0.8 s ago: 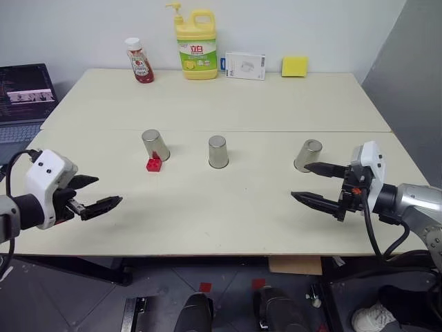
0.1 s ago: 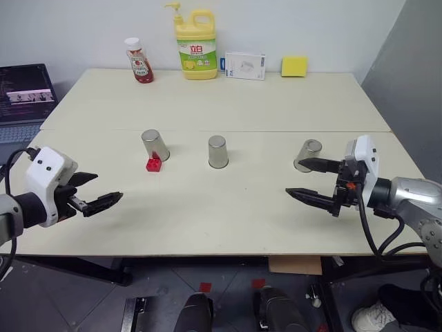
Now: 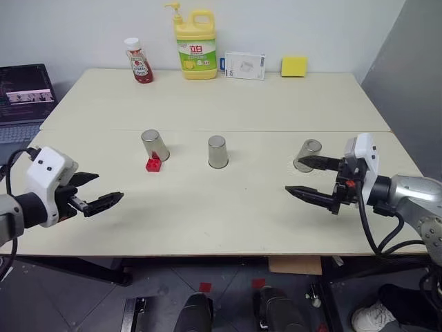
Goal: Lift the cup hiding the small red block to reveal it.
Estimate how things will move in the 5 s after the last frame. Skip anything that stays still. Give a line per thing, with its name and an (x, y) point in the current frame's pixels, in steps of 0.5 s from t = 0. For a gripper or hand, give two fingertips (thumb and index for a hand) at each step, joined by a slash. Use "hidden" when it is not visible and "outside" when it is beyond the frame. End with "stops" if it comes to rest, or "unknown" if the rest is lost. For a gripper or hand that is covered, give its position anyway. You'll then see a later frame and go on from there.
steel cup: (155, 145) (155, 145) (155, 145) (152, 139) (156, 136) (194, 146) (216, 152) (216, 152) (216, 152) (216, 152) (212, 138)
steel cup: (218, 151) (218, 151) (218, 151) (218, 151) (218, 151) (176, 150) (147, 148) hidden (147, 148) (147, 148) hidden
small red block: (154, 165) (154, 165) (154, 165) (154, 165) hidden hidden hidden hidden hidden hidden (218, 158)
left gripper: (99, 176)/(124, 194) (100, 169)/(125, 189) (106, 170)/(130, 189) (109, 171)/(133, 190) (110, 172)/(133, 191) (115, 169)/(137, 189) (127, 163)/(148, 183) (167, 151)/(186, 170) (195, 142)/(212, 157) (210, 141)/(226, 153) (209, 130)/(225, 139)
right gripper: (297, 160)/(285, 187) (298, 163)/(286, 190) (302, 163)/(288, 189) (304, 161)/(289, 187) (303, 160)/(289, 187) (302, 161)/(288, 187) (297, 158)/(281, 184) (289, 156)/(273, 183) (288, 160)/(272, 186) stops
hand on the left: outside outside outside (184, 133)/(171, 118) (160, 142)/(152, 120) (201, 152)/(185, 141) (264, 124)/(251, 119) outside outside outside outside
hand on the right: outside outside outside outside (231, 129)/(211, 158) (184, 138)/(165, 155) (215, 79)/(196, 59) outside outside outside outside

